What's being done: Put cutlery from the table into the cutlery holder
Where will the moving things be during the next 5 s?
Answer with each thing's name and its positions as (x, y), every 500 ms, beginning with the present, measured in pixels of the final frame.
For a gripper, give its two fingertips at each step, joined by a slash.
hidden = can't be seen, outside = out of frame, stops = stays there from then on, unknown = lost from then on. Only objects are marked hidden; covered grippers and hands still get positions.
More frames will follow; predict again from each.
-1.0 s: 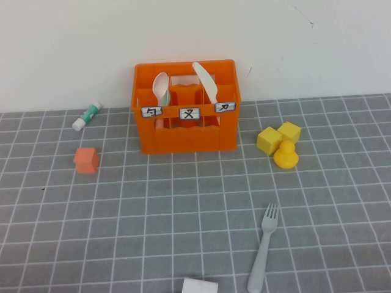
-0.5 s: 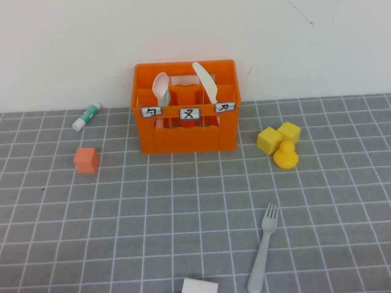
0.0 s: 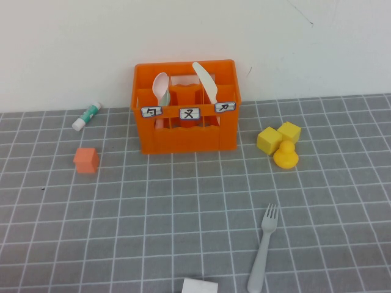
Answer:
grey plastic fork: (263, 248) (263, 248) (263, 248) (263, 248) (263, 248) (263, 248) (263, 248) (256, 242) (245, 214) (221, 131) (196, 54)
robot's right gripper: outside outside outside outside outside (275, 256)/(276, 256) (254, 248)/(273, 246) (248, 237)/(267, 237) (248, 220)/(255, 219) (184, 150)/(191, 147) (203, 43)/(211, 40)

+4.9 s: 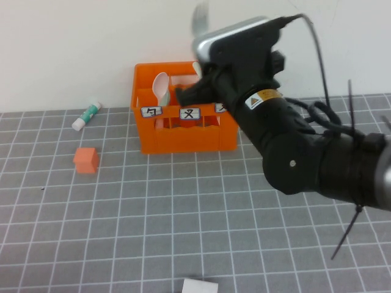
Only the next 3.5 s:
grey plastic fork: (199, 54) (185, 56) (185, 95) (197, 110) stops
robot's right gripper: (200, 46)/(208, 43) (179, 46)/(186, 44) (163, 60)/(182, 52) (178, 27)/(179, 26) (288, 156)/(288, 156) (346, 191)/(346, 191) outside outside

